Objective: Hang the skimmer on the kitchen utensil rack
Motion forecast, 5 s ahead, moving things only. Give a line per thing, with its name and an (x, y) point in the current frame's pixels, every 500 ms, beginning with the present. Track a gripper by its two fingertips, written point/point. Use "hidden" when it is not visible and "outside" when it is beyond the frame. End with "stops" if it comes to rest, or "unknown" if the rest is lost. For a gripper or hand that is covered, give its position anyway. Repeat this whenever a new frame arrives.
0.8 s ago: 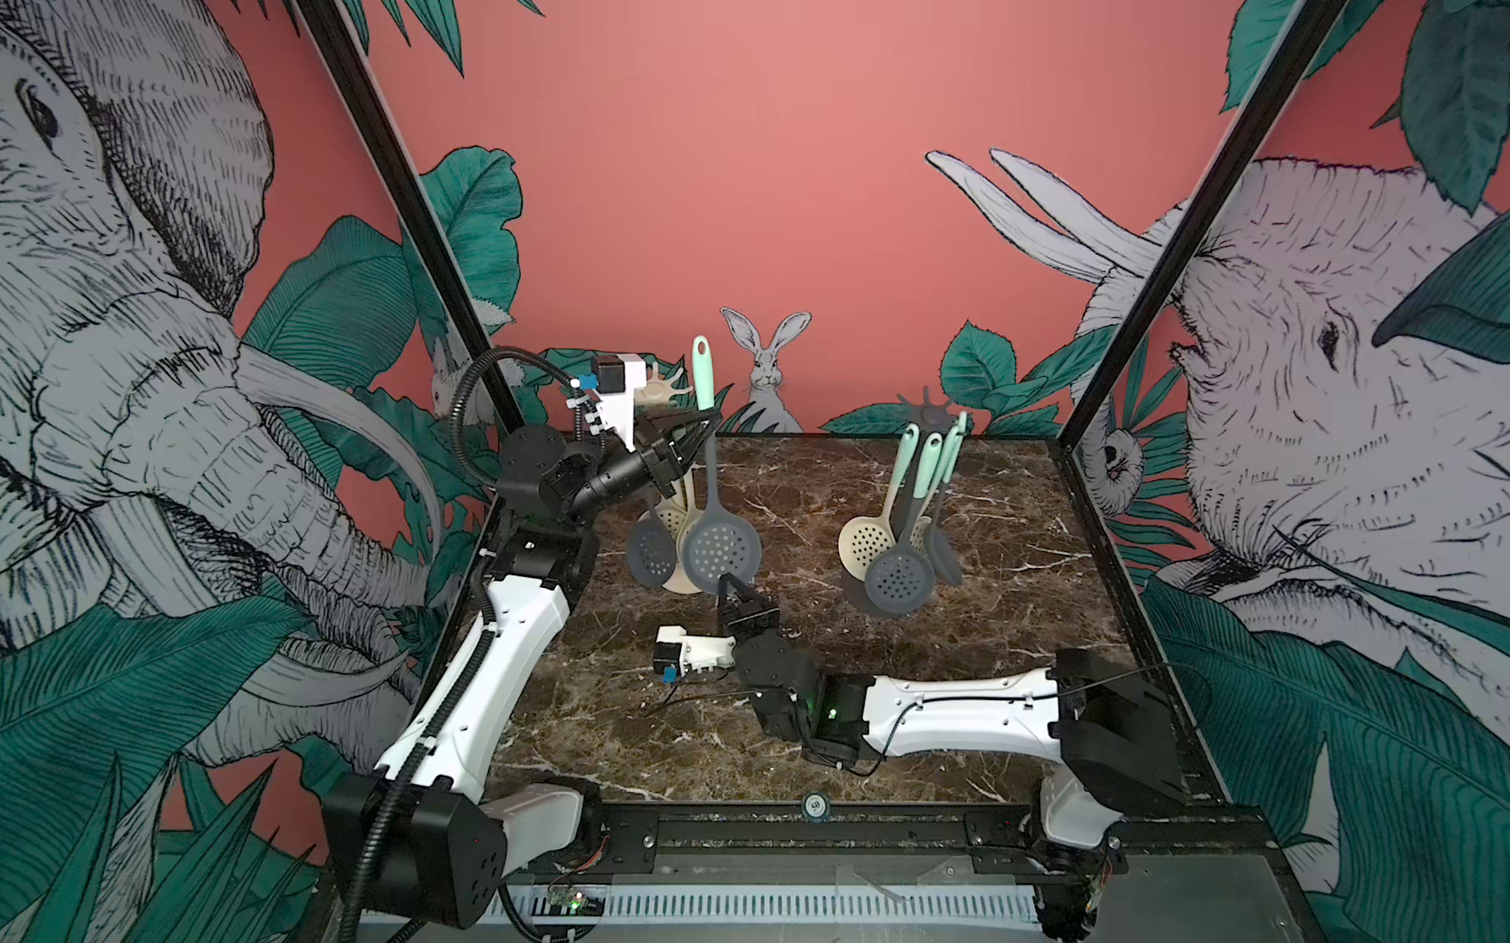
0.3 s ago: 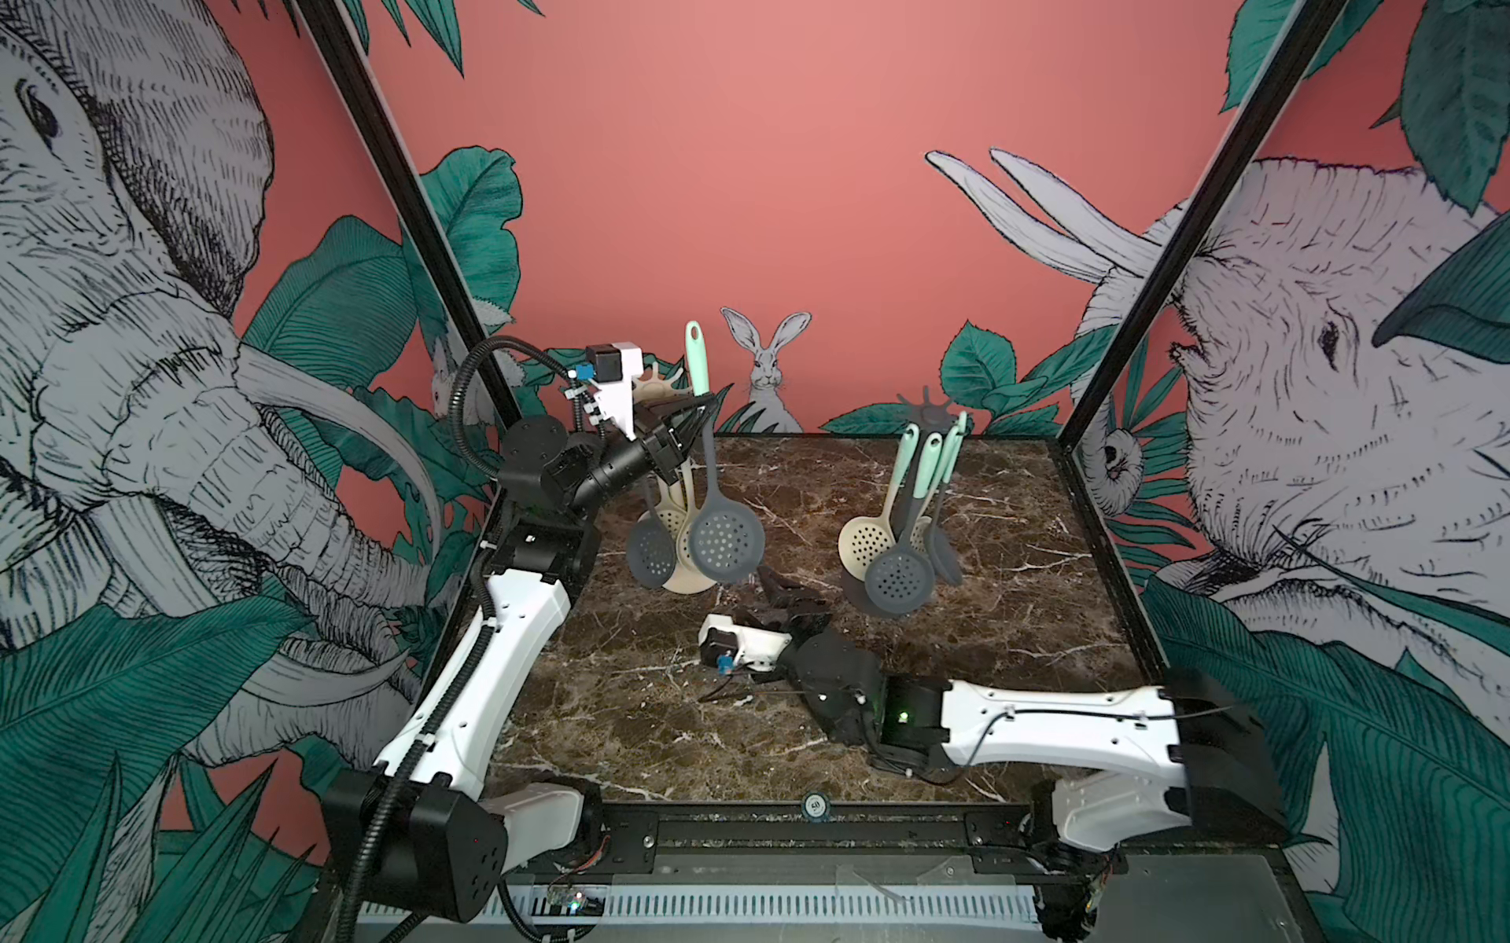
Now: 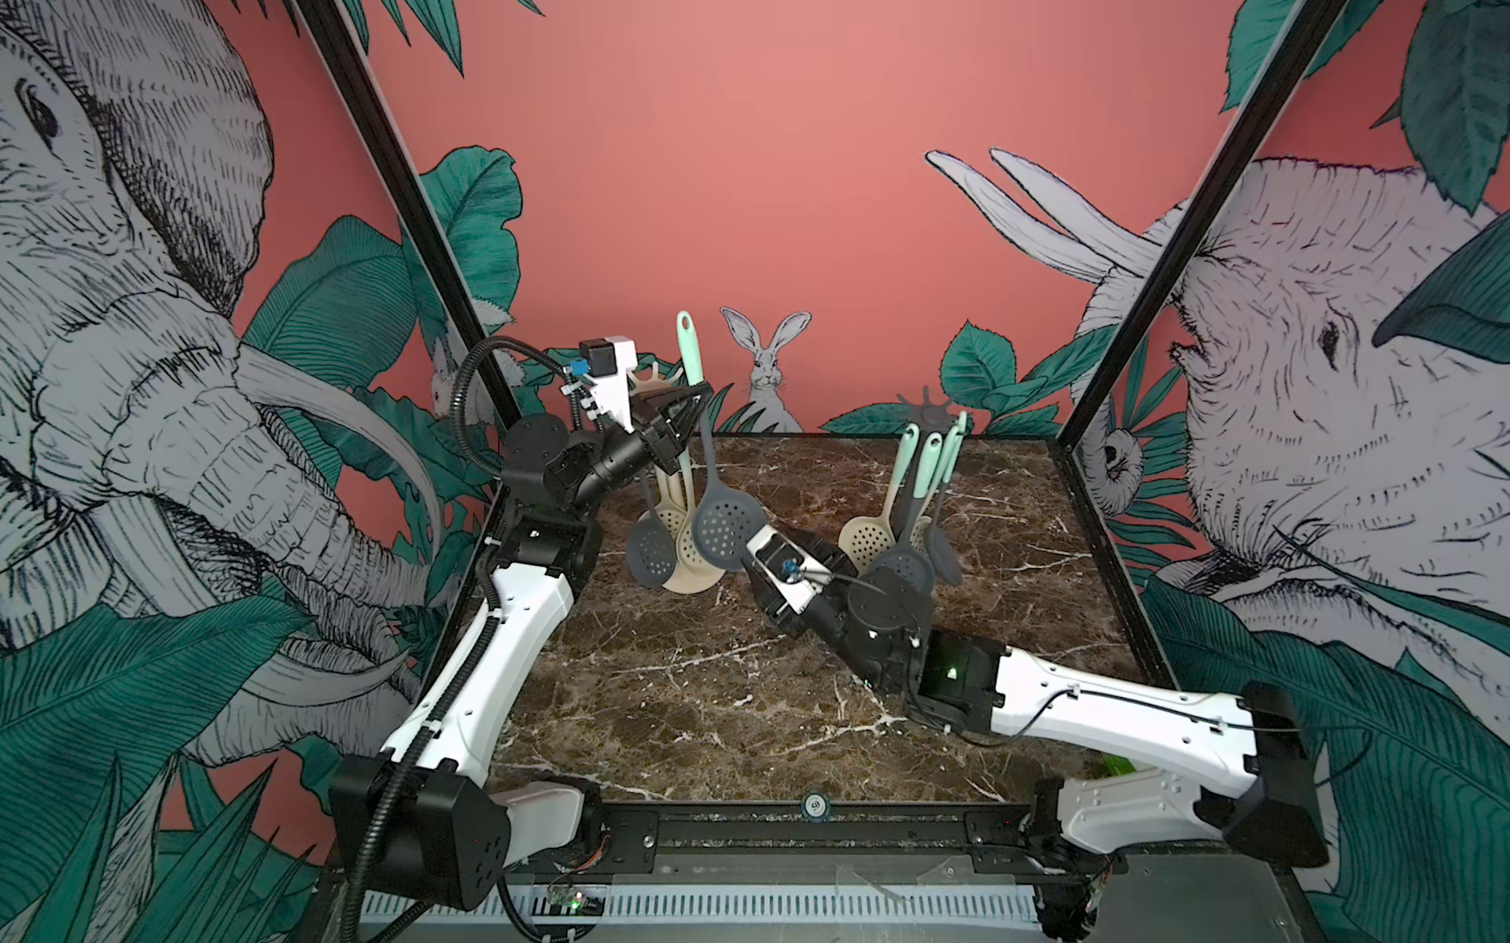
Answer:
grey skimmer with mint handle: (715, 467) (720, 472) (728, 482) (731, 488) (737, 490) (758, 490) (764, 494) (757, 499) (753, 499) (745, 497) (728, 493)
robot's left gripper: (709, 383)/(712, 385) (721, 387)/(723, 388) (728, 399)/(731, 400) (729, 410)/(731, 411) (718, 412)/(723, 414) (685, 397)/(720, 414) (605, 412)/(653, 429) (581, 429)/(633, 438) (586, 426)/(637, 436) stops
robot's right gripper: (743, 556)/(775, 525) (700, 506)/(731, 483) (718, 488)/(748, 470) (717, 468)/(738, 457) (720, 467)/(724, 464) (749, 477)/(752, 474) (752, 478)/(755, 476) (733, 491)/(736, 489) (731, 493)/(733, 491) (724, 492)/(726, 489) (719, 498)/(722, 494)

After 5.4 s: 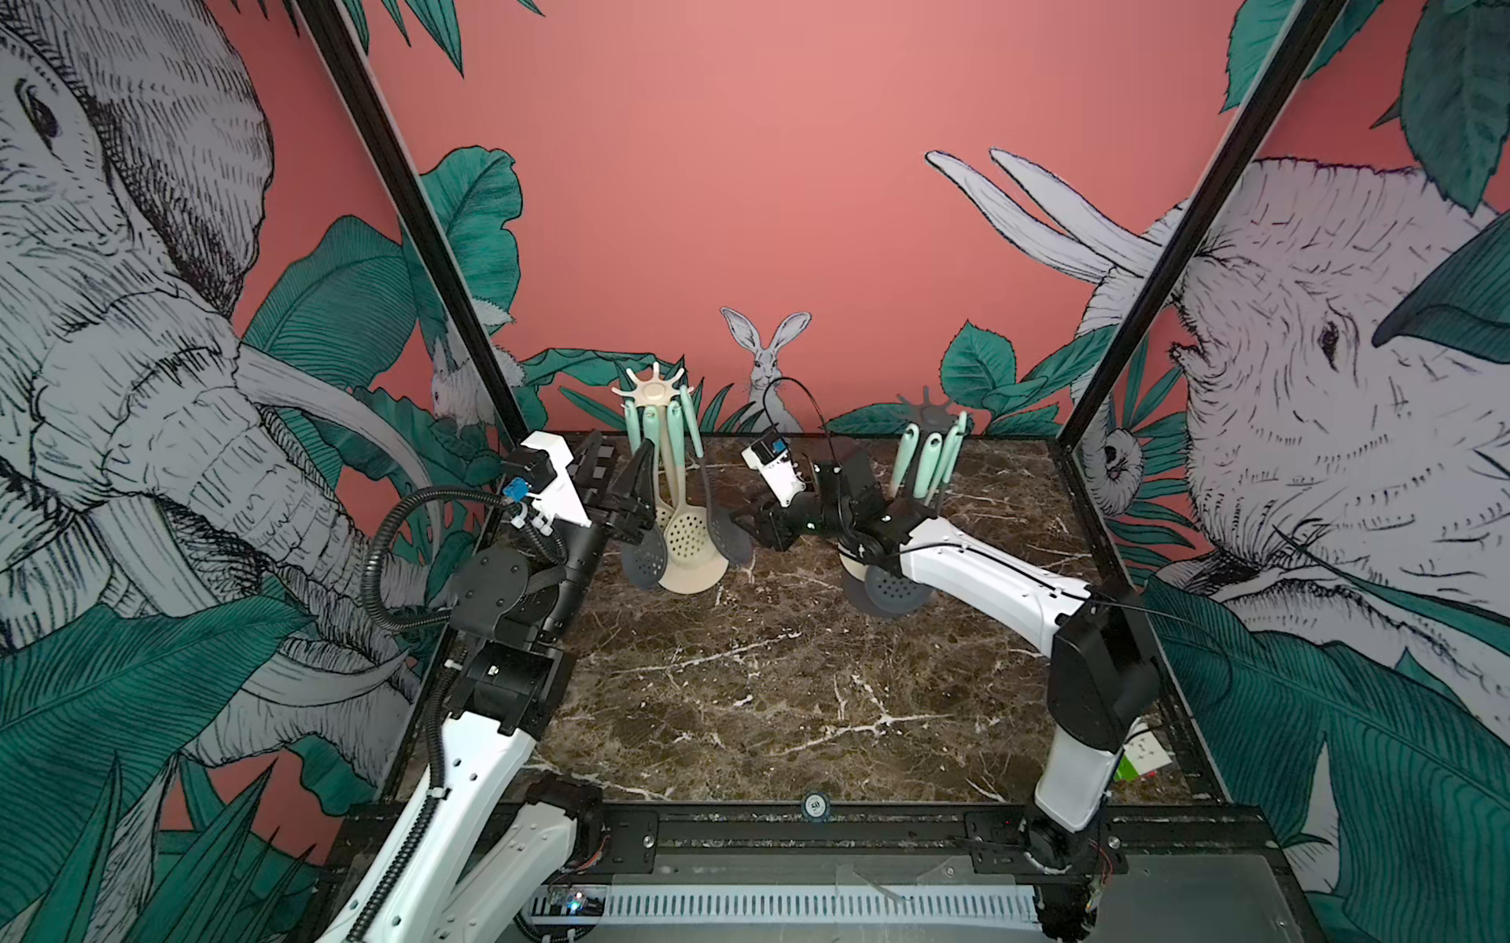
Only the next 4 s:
robot's left gripper: (602, 429)/(651, 439) (569, 474)/(619, 470) (533, 525)/(579, 509) (561, 544)/(604, 537) (576, 560)/(621, 557) (584, 559)/(629, 558) stops
robot's right gripper: (731, 515)/(748, 501) (781, 503)/(801, 483) (913, 513)/(942, 496) (989, 518)/(1025, 516) (1002, 542)/(1034, 545) (994, 563)/(1023, 566) (1000, 563)/(1032, 567) (992, 562)/(1049, 573) (992, 560)/(1049, 571)

